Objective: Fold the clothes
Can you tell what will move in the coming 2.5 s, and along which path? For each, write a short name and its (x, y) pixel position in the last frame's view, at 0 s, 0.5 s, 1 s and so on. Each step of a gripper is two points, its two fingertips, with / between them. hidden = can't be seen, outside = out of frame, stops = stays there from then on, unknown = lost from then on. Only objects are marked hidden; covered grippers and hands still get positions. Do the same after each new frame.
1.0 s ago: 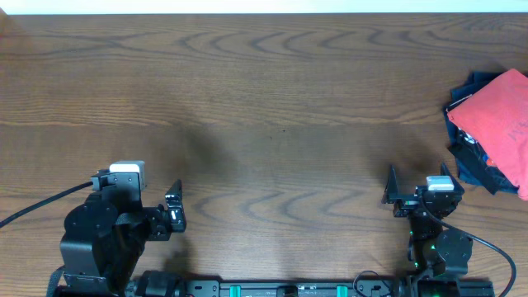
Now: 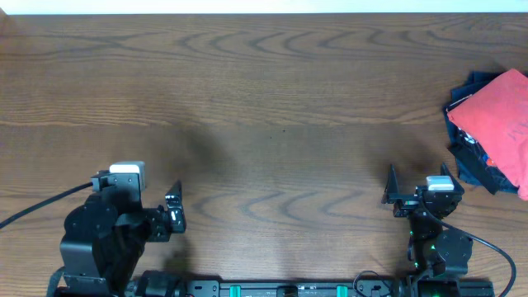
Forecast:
robot's left gripper: (129, 183)/(180, 183) (133, 195)/(180, 192) (137, 169)/(183, 168) stops

